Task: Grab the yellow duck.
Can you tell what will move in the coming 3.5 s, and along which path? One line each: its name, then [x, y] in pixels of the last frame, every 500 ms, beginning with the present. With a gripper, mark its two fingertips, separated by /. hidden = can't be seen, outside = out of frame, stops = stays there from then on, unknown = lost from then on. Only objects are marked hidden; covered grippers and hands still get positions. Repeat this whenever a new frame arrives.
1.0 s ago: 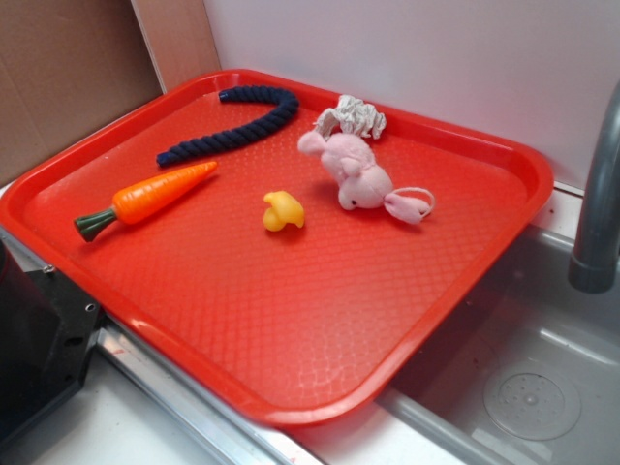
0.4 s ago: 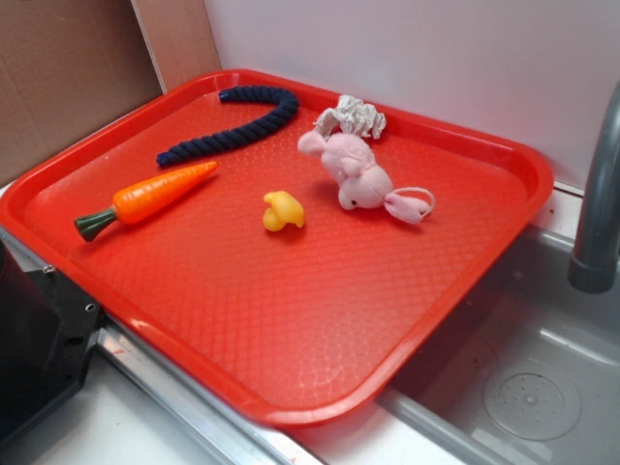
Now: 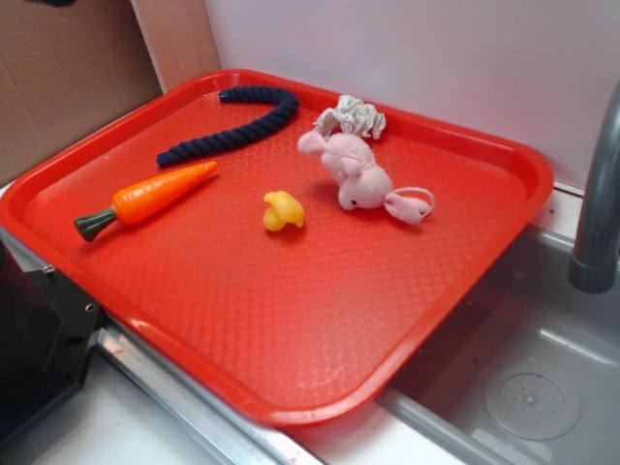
yellow rubber duck: [284, 211] [284, 211] [284, 211] [284, 211] [284, 211] [282, 209] [274, 198] [228, 103]
robot's right gripper: outside [116, 59]/[190, 66] [194, 137]/[271, 149] [210, 194]/[286, 210] [238, 213]/[310, 231] [265, 215]/[321, 228] [262, 204]/[310, 220] [235, 121]/[276, 141]

